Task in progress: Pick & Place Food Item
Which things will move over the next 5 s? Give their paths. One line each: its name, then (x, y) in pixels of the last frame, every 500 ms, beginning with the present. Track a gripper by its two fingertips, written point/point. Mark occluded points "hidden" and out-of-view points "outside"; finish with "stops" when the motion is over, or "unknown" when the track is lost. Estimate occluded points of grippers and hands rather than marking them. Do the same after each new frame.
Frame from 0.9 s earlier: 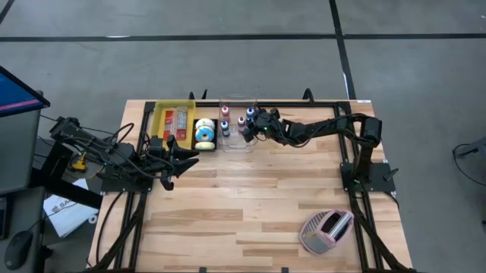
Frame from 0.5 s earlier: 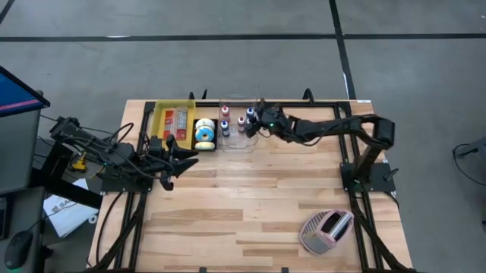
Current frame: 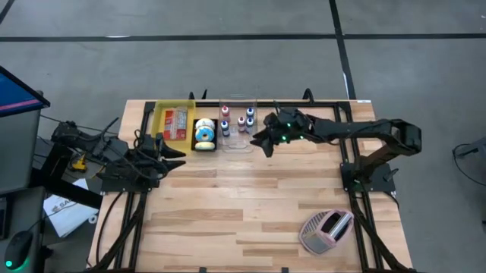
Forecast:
robot's left gripper: (187, 156)/(187, 162) (202, 157)/(201, 163) (195, 161)/(193, 167) (191, 160)/(190, 167) (194, 158)/(194, 164) (197, 160)/(197, 166) stops
robot's right gripper: (250, 141)/(253, 136) (249, 151)/(251, 146) (248, 154)/(252, 150) (249, 155)/(253, 150) (250, 153)/(254, 148) (252, 155)/(252, 148) (279, 173)/(277, 165) (299, 169)/(298, 161) (306, 167)/(304, 159) stops

